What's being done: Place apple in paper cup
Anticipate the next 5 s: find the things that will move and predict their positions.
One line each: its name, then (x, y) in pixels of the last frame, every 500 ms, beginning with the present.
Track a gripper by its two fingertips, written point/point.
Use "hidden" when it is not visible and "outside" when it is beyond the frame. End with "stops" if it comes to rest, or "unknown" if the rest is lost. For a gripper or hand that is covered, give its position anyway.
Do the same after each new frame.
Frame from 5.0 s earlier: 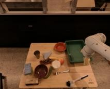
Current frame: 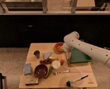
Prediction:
robot's right gripper: (67, 58)/(61, 48) (67, 58)/(61, 49) (66, 59)/(60, 50) (66, 60)/(59, 51) (65, 61)/(59, 52) (64, 61)/(59, 53) (63, 60)/(59, 55) (64, 63)/(57, 54) (65, 64)/(57, 56) (64, 64)/(59, 58) (61, 61)/(60, 60)

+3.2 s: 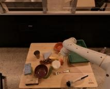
red apple: (61, 61) (61, 61) (61, 61) (61, 61) (60, 61) (60, 61) (59, 61) (59, 60) (58, 60) (58, 60) (58, 60)
robot's right gripper: (64, 62)/(58, 54) (64, 63)/(57, 55) (65, 65)/(58, 56) (63, 63)/(59, 59) (61, 60)/(61, 60) (63, 59)/(62, 58) (62, 58)/(62, 58) (61, 58)/(60, 58) (60, 58)/(59, 58) (59, 59)/(58, 58) (58, 59)/(57, 59)

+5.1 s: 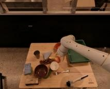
red apple: (57, 60) (58, 57) (57, 55) (56, 55) (55, 56) (55, 59) (55, 60) (55, 61) (55, 61) (56, 63) (56, 64)
robot's right gripper: (58, 59)/(57, 58) (58, 56)/(58, 56) (58, 54)/(57, 54) (56, 54)/(56, 53) (54, 56)/(54, 56) (54, 59)/(53, 59) (54, 60)/(54, 60) (55, 61)/(53, 61) (59, 60)/(50, 61) (62, 60)/(49, 61) (61, 60)/(49, 61)

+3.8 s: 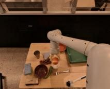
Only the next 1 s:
red apple: (55, 61) (56, 62) (56, 64)
robot's right gripper: (58, 61)/(51, 61) (61, 60)/(49, 61) (61, 60)/(49, 61)

